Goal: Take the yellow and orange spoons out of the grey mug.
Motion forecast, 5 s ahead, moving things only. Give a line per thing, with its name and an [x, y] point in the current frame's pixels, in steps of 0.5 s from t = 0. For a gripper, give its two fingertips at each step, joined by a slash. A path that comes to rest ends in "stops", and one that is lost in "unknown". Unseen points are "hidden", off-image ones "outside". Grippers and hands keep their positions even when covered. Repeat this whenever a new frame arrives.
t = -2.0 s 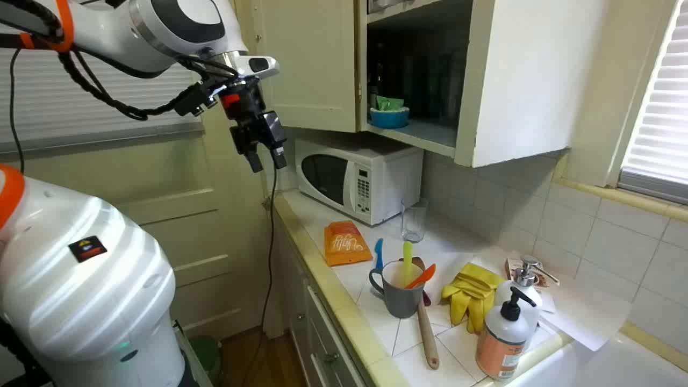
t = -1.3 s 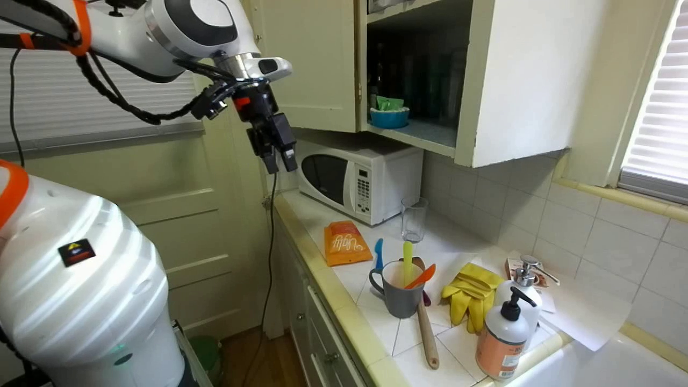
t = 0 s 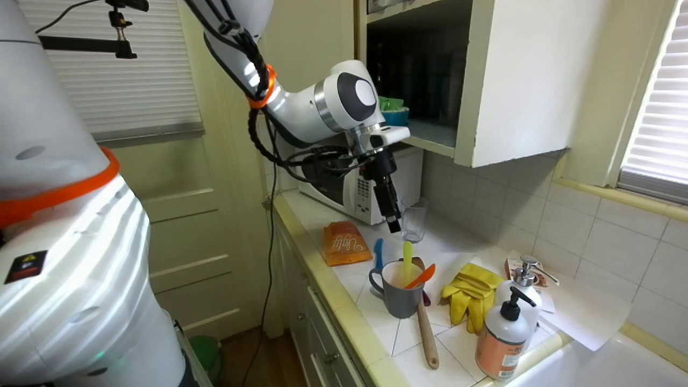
yellow spoon: [406, 272] [406, 272] [406, 272] [406, 272] [406, 272] [406, 272] [405, 271] [405, 268] [405, 255] [407, 226] [406, 215]
gripper: [398, 231]/[398, 219] [399, 231]/[399, 220] [406, 233]/[406, 221] [407, 245]/[407, 235] [411, 252]/[411, 245] [407, 255]/[407, 249] [406, 251]/[406, 247] [408, 250]/[408, 248] [405, 239]/[405, 238] [403, 198]/[403, 197] [397, 190]/[395, 190]

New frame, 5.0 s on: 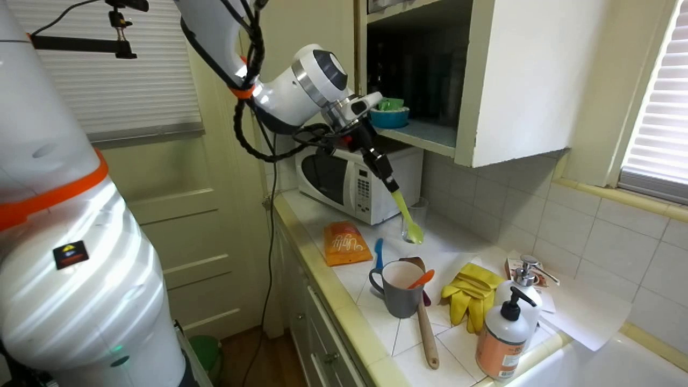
yellow spoon: [406, 215] [410, 215] [417, 227] [425, 238] [427, 248] [418, 256] [414, 260] stops
gripper: [397, 190]/[395, 190] [400, 193]/[398, 194] [400, 201]/[398, 201] [414, 223]/[412, 224] [414, 223]/[412, 224] [409, 230]/[401, 234] [401, 217]/[383, 225] [390, 198]/[372, 198] [381, 201]/[357, 194] [376, 213]/[349, 204] [395, 215]/[367, 204]

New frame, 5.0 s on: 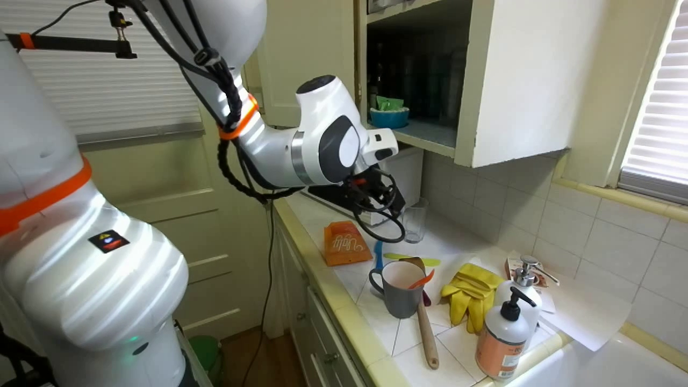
gripper: [395, 215]/[367, 204] [422, 238]/[391, 223] [437, 268]/[402, 246] [436, 274]/[420, 263] [436, 272]/[418, 260] [428, 277]/[419, 270] [430, 280]/[421, 273] [432, 279]/[429, 277] [433, 276]/[430, 274] [437, 278]/[428, 273] [435, 269]/[434, 268]

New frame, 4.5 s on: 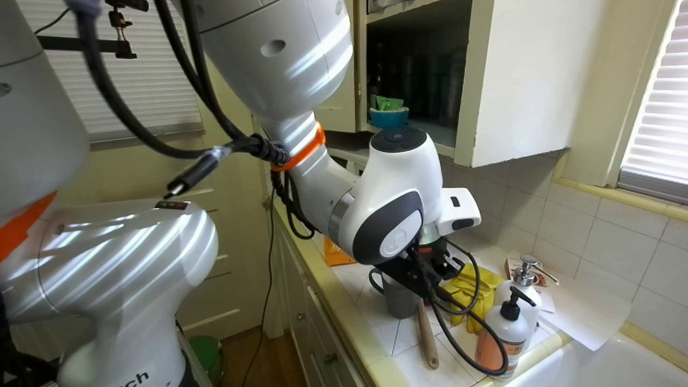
orange spoon: hidden hidden [416, 271] [432, 256] [441, 244] [433, 242] [426, 239] [426, 253] [440, 271] [444, 276] [444, 276]
wooden spoon: [423, 312] [424, 312] [427, 312] [433, 310] stops
gripper: [437, 278]/[429, 274] [435, 268]/[434, 267] [434, 249]/[432, 248] [458, 249]/[456, 248] [472, 226]/[470, 225] [462, 216]/[461, 214] [450, 233]/[449, 232] [445, 254]/[444, 252] [454, 258]/[449, 247] [438, 248]/[423, 222] [423, 240]/[401, 218]

